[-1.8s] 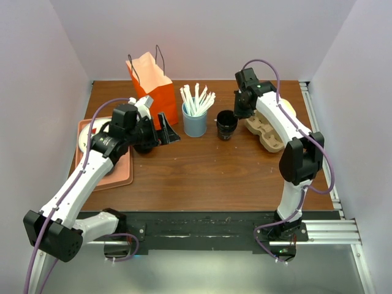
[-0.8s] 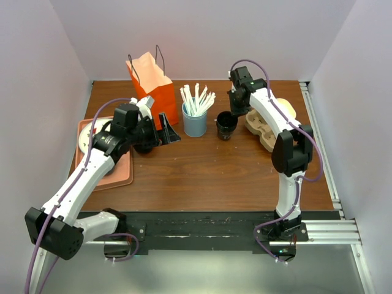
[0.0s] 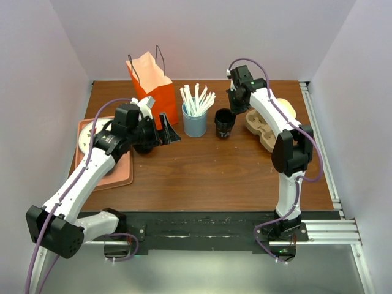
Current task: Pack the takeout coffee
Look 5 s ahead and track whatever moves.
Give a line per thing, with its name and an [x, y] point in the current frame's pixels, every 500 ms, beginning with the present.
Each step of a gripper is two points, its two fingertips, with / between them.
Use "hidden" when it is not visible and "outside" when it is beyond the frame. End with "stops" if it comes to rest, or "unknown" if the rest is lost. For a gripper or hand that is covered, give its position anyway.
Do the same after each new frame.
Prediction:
translucent dark brown cup: [225, 122] [228, 121] [229, 121] [230, 121] [230, 121] [230, 121] [230, 121] [229, 120] [229, 121] [226, 128] [224, 136]
black cup stack: [225, 124] [228, 123] [229, 123] [230, 123] [230, 123] [230, 123] [230, 123] [229, 122] [228, 122] [226, 130] [224, 137]
robot's right gripper: [234, 114]/[236, 113] [236, 110]/[236, 110] [236, 110]/[239, 110] [238, 109]/[241, 109] [238, 110]/[241, 109] [238, 111]/[241, 111] [239, 111]/[241, 111] [238, 113]/[240, 112] [239, 113]/[240, 113] [238, 122]/[238, 122] [234, 128]/[236, 128]

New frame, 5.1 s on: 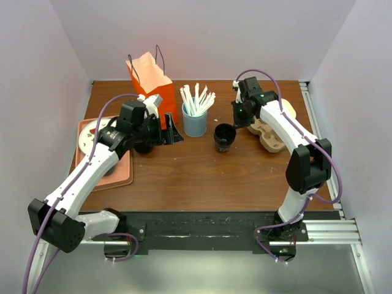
translucent dark brown cup: [224, 137] [224, 137] [224, 137] [224, 137] [224, 137] [220, 134] [214, 140] stops
black cup stack: [224, 138] [224, 138] [224, 138] [224, 138] [224, 138] [220, 136] [214, 141] stops
robot's left gripper: [166, 140]/[182, 139] [167, 140]/[183, 139] [168, 139]/[183, 139] [168, 140]/[183, 139] [168, 140]/[183, 139] [167, 140]/[183, 139] [167, 140]/[183, 139] [169, 143]/[184, 142] [176, 144]/[190, 143] stops
robot's right gripper: [235, 128]/[235, 128] [232, 124]/[235, 123] [228, 124]/[231, 123] [229, 123]/[231, 123] [229, 124]/[231, 123] [230, 124]/[231, 123] [230, 127]/[230, 127] [226, 129]/[227, 128] [220, 132]/[222, 131] stops

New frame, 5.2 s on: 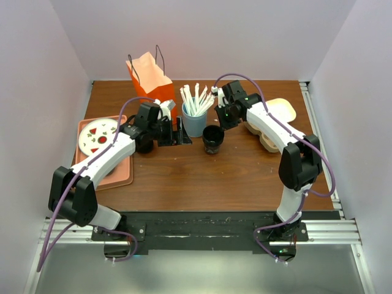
translucent dark brown cup: [213, 138] [213, 137] [212, 136] [212, 136] [211, 132] [210, 125] [210, 119] [199, 141] [194, 159] [197, 165] [200, 165]
robot's left gripper: [177, 143]/[191, 142] [177, 143]/[191, 142] [177, 144]/[191, 143] [178, 144]/[191, 143] [177, 141]/[191, 140] [169, 131]/[185, 129] [168, 125]/[184, 123] [168, 118]/[184, 117] [160, 133]/[176, 131] [161, 137]/[177, 136] [161, 137]/[177, 136]
robot's right gripper: [222, 130]/[222, 130] [222, 129]/[222, 129] [222, 129]/[222, 129] [221, 128]/[221, 128] [221, 124]/[221, 124] [220, 116]/[220, 116] [220, 111]/[220, 111] [215, 120]/[215, 120] [206, 155]/[206, 155] [206, 161]/[206, 161] [209, 160]/[211, 160]

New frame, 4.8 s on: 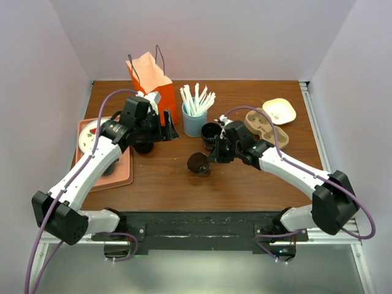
black cup stack: [211, 136] [211, 136] [211, 136] [212, 134] [219, 126] [232, 118] stops
black cup lid: [143, 142] [143, 142] [143, 142] [143, 142] [143, 142] [143, 142] [142, 141] [140, 140] [137, 140] [137, 139] [158, 132]
robot's left gripper: [161, 137]/[177, 136] [161, 137]/[177, 136] [155, 135]/[172, 134] [131, 134]/[150, 133] [128, 138]/[145, 137] [138, 139]/[153, 140] [140, 139]/[151, 140] [143, 140]/[148, 140] [145, 139]/[146, 140] [145, 138]/[147, 138] [164, 133]/[165, 133]
robot's right gripper: [208, 160]/[209, 160] [211, 153]/[217, 153] [218, 124]/[231, 124] [219, 131]/[224, 131] [230, 120]/[232, 120] [239, 112]/[246, 113] [240, 94]/[255, 95] [240, 92]/[255, 93] [238, 92]/[253, 94] [238, 90]/[253, 91] [221, 106]/[231, 105]

